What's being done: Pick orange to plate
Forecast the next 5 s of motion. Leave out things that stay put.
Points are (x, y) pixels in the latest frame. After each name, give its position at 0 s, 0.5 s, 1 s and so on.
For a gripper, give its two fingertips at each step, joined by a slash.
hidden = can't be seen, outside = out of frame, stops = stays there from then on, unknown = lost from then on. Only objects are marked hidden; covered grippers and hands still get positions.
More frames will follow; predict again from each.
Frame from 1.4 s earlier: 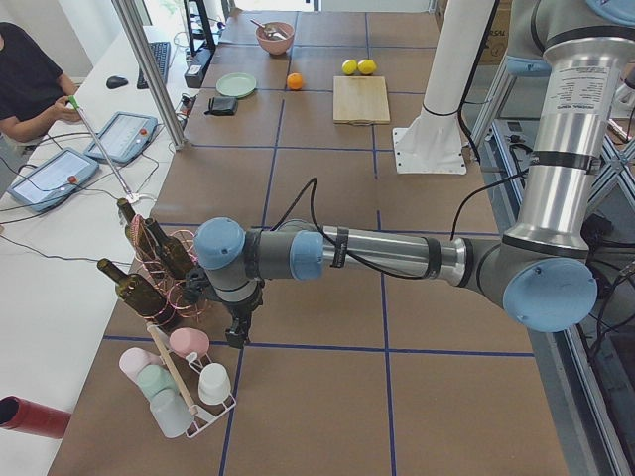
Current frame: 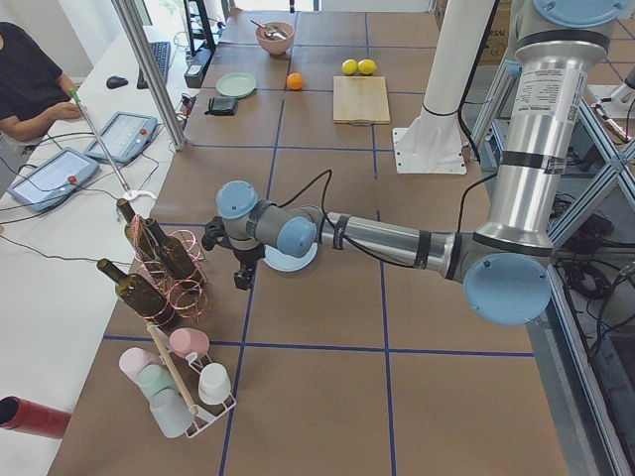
light blue plate: (290, 252) (289, 252) (288, 252) (288, 252) (287, 251) (278, 234) (270, 217) (261, 200) (268, 179) (276, 157) (283, 145)
robot's left gripper: (251, 286)/(263, 259) (266, 288)/(272, 262) (279, 281)/(282, 256) (285, 280)/(288, 257) (286, 281)/(289, 261) (288, 278)/(289, 266) (289, 264)/(290, 263) (269, 220)/(269, 220) (274, 169)/(273, 168) (289, 157)/(288, 156) (292, 157)/(291, 156)
robot's right gripper: (292, 11)/(291, 4) (291, 10)/(290, 4) (291, 10)/(290, 4) (290, 10)/(290, 4) (289, 9)/(290, 3) (288, 9)/(288, 3) (286, 8)/(287, 2) (283, 12)/(284, 5) (277, 20)/(280, 14) (276, 26)/(279, 20) (276, 28)/(279, 21)

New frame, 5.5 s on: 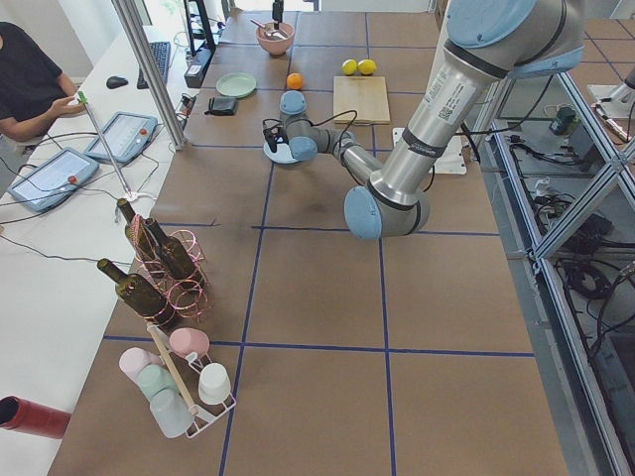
orange: (295, 81) (295, 81) (295, 81) (295, 81) (295, 81) (295, 81) (294, 81) (290, 95) (289, 115) hidden hidden
robot's left gripper: (294, 157)/(293, 155) (284, 159)/(278, 143) (271, 161)/(267, 140) (267, 163)/(263, 142) (267, 164)/(263, 142) (267, 166)/(263, 145) (267, 169)/(263, 147) (254, 180)/(254, 158) (245, 202)/(249, 179) stops
robot's right gripper: (276, 28)/(280, 22) (279, 38)/(282, 30) (285, 65)/(288, 56) (292, 82)/(294, 71) (296, 83)/(297, 72) (296, 85)/(298, 74) (295, 85)/(296, 76) (279, 82)/(282, 74) (286, 111)/(291, 103) (290, 145)/(295, 136) (288, 150)/(293, 139)

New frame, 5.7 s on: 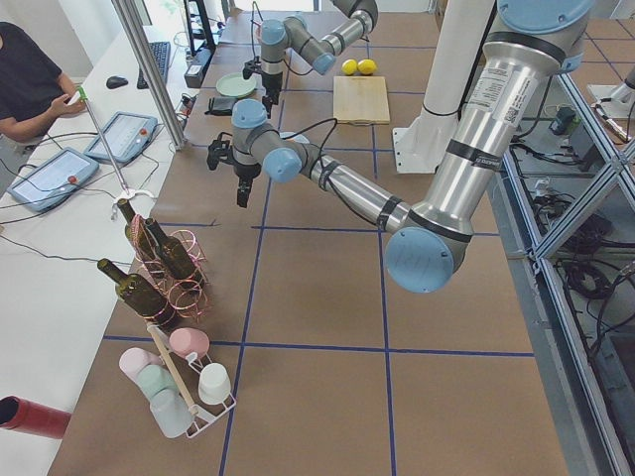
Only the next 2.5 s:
robot's left gripper: (243, 207)/(249, 184) (243, 225)/(250, 201) (231, 249)/(242, 224) (222, 300)/(236, 269) (250, 334)/(261, 299) (259, 342)/(268, 306)
robot's right gripper: (270, 118)/(276, 105) (267, 59)/(267, 45) (280, 20)/(279, 11) (293, 11)/(294, 4) stops

